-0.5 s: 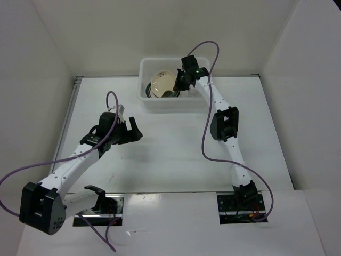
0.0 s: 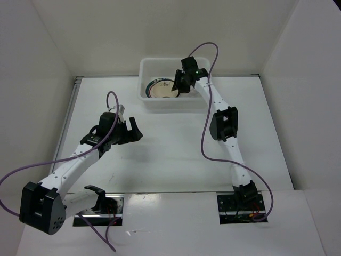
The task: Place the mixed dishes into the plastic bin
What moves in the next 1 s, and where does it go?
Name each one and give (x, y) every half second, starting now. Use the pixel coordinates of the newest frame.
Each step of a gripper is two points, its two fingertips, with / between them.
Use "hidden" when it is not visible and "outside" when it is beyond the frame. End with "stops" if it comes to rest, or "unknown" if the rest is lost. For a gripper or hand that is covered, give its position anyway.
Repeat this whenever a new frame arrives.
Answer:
robot's left gripper: (126, 137)/(141, 135) (125, 135)/(141, 133) (119, 129)/(135, 126)
robot's right gripper: (173, 90)/(179, 92) (181, 67)/(196, 72) (212, 116)/(227, 125)

